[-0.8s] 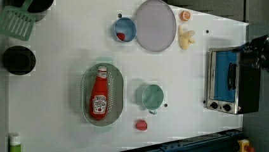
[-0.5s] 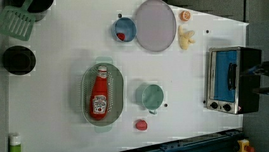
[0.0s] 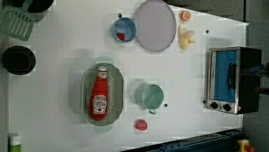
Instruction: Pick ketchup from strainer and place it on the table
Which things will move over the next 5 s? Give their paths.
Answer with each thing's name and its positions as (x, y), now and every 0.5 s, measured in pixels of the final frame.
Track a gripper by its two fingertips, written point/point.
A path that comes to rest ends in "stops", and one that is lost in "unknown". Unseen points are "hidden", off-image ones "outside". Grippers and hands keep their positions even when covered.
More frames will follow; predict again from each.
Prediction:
red ketchup bottle: (99, 94) (99, 94) (99, 94) (99, 94) (99, 94) (101, 94) (102, 93) (106, 91) (120, 87) (159, 65) (195, 46)
black robot gripper: (243, 73)/(255, 90) (169, 86)/(169, 89) (143, 95)/(143, 98) (117, 104)/(117, 107) (95, 111)/(96, 114) (95, 107)/(99, 110) (94, 104)/(102, 107) (96, 100)/(106, 103) (107, 97)/(116, 101) (148, 74)/(156, 81) (185, 49)/(193, 61)

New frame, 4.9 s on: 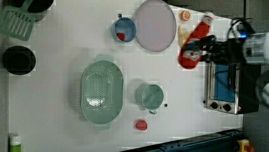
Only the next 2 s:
red ketchup bottle: (195, 42) (195, 57) (194, 71) (180, 77) (174, 78)
black robot gripper: (185, 46)/(193, 58) (186, 59)/(194, 70) (186, 71)/(194, 82) (175, 76)/(183, 87) (178, 74)/(186, 86)

